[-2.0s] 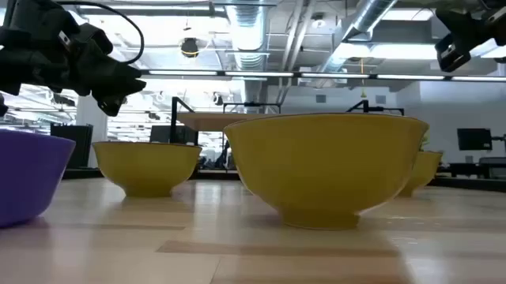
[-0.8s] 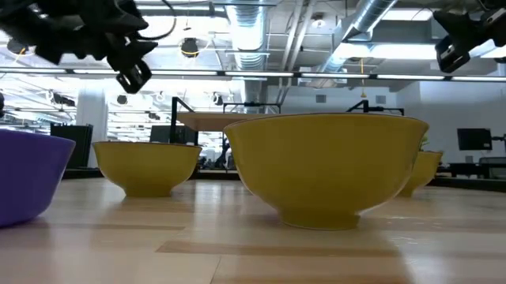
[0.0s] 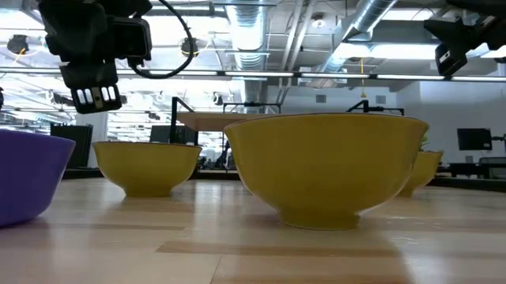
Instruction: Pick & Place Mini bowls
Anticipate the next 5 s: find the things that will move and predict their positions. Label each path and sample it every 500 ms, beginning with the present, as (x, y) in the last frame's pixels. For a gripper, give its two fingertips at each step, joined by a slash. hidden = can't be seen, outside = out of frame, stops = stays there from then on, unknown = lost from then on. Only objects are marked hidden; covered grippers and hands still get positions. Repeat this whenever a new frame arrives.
yellow bowl: (147, 169) (147, 169) (147, 169) (147, 169) (147, 169) (147, 169) (147, 169) (147, 169) (147, 169) (159, 143) (171, 117)
robot's left gripper: (91, 65)/(84, 40) (134, 67)/(133, 45) (172, 34)/(172, 15) (154, 89)/(159, 79) (156, 88)/(160, 78) (146, 113)/(150, 107) (137, 129)/(147, 120) (121, 150)/(133, 140) (119, 162)/(129, 155) (130, 161)/(137, 156) (136, 154)/(137, 153)

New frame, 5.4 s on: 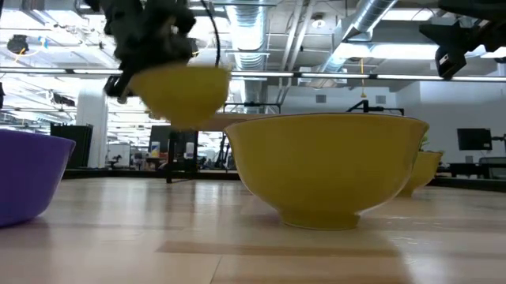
yellow bowl: (180, 96) (201, 78) (222, 60) (244, 43) (236, 81) (232, 88) (227, 94) (225, 99) (226, 103) stops
robot's left gripper: (169, 98)/(170, 98) (215, 24)/(215, 23) (243, 6)/(244, 6) (225, 48)/(225, 48) (217, 86)/(217, 86) (208, 98)/(208, 97) (205, 99)/(206, 98) (202, 106)/(202, 105) (206, 106)/(207, 105) (206, 107)/(211, 104) (201, 97)/(213, 91)

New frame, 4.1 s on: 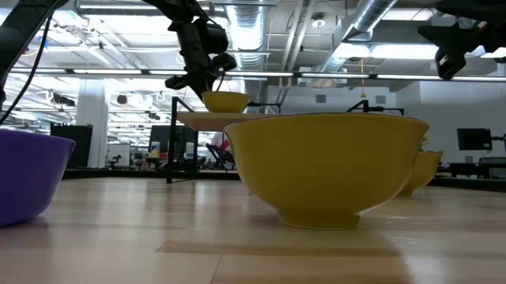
robot's left gripper: (206, 106)/(207, 105) (206, 107)/(212, 104) (200, 89)/(211, 82) (204, 42)/(211, 34) (217, 7)/outside outside (222, 28)/(202, 19) outside (234, 8)/outside (265, 30)/(229, 24) (267, 68)/(230, 65)

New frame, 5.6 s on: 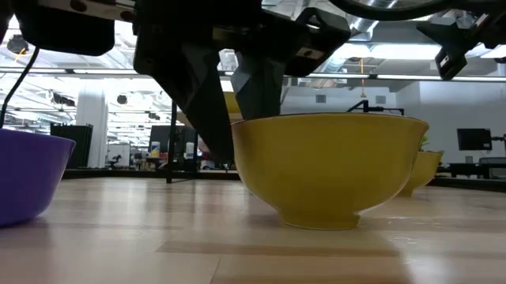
yellow bowl: (326, 170) (357, 168) hidden hidden hidden hidden hidden hidden (171, 25) (141, 51) (162, 48)
robot's left gripper: (274, 93)/(238, 90) (284, 99)/(280, 99) (282, 68)/(281, 68) outside outside outside outside outside outside (121, 33)/(121, 32) (150, 33)/(150, 33)

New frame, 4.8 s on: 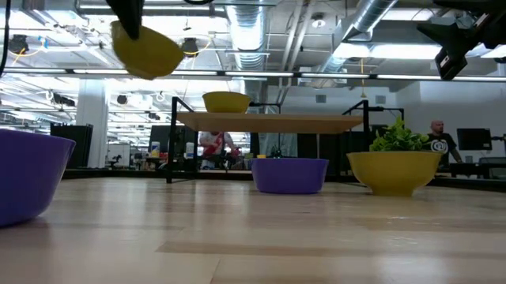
yellow bowl: (147, 50) (185, 44) (223, 37) (231, 53) (232, 76) (230, 85) (227, 90) (225, 95) stops
robot's left gripper: (134, 34)/(134, 34) (168, 32)/(168, 32) (218, 26)/(218, 26) (228, 61)/(228, 61) (228, 70)/(228, 70) (229, 76)/(229, 76) (227, 84)/(227, 84) (228, 85)/(228, 85) (225, 91)/(225, 91) (226, 90)/(226, 91) (226, 77)/(226, 78)

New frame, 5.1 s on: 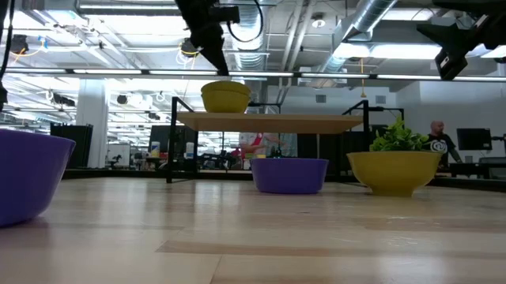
robot's left gripper: (225, 73)/(225, 73) (229, 74)/(230, 77) (233, 78)/(234, 80) (230, 62)/(233, 65) (222, 12)/(226, 8) outside outside (155, 14)/outside (152, 22)/(148, 2) stops
robot's right gripper: (432, 6)/(417, 27) (432, 6)/(417, 27) (432, 6)/(417, 27) (432, 6)/(417, 27) (432, 5)/(417, 27) (431, 2)/(417, 24) outside/(414, 16) outside/(403, 15) (440, 28)/(420, 44) (455, 119)/(429, 119) (440, 161)/(415, 157)

